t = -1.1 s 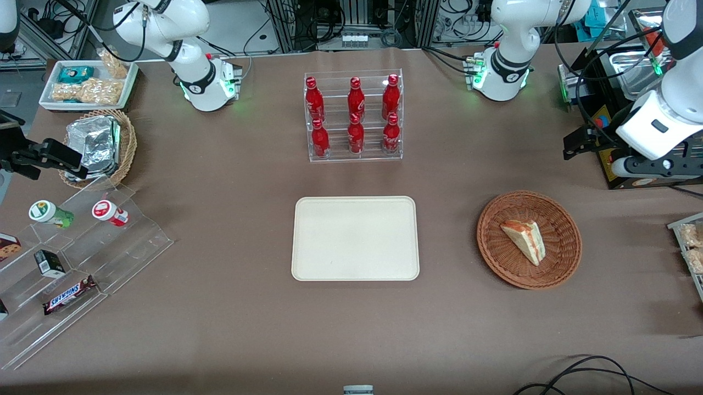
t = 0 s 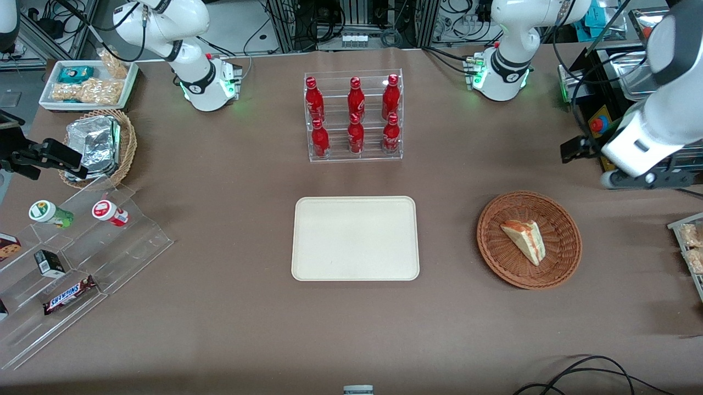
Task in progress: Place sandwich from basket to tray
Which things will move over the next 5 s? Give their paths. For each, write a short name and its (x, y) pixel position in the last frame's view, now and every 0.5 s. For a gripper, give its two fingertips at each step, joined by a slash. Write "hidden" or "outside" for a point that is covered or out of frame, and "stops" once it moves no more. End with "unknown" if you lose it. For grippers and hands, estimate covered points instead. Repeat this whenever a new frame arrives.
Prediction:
wedge sandwich: (525, 240) (525, 240) (525, 240) (525, 240) (498, 239) (439, 236) (380, 233) (348, 234) stops
gripper: (564, 161)/(607, 160) (536, 209)/(570, 200) (521, 230)/(542, 209) (519, 237)/(531, 223) (531, 222)/(536, 217) (471, 209)/(475, 206) (380, 213)/(385, 212) (347, 217)/(352, 217) (348, 223)/(353, 223) (338, 223)/(360, 219) (376, 195)/(412, 184)

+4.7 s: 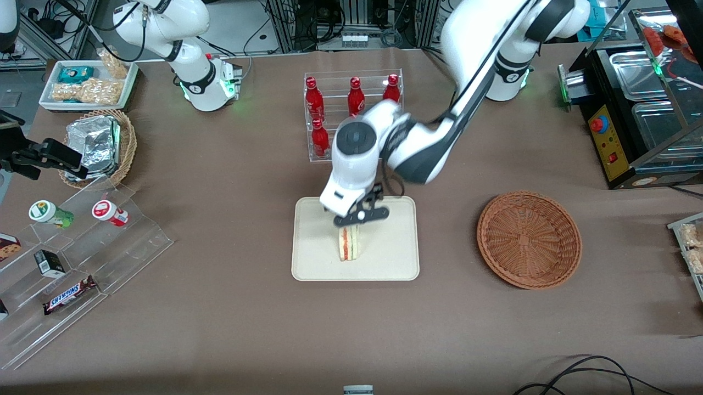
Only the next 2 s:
gripper: (338, 210)/(369, 204) (406, 200)/(442, 185) (481, 203)/(516, 187) (528, 177)/(567, 166) (563, 160)/(606, 160)

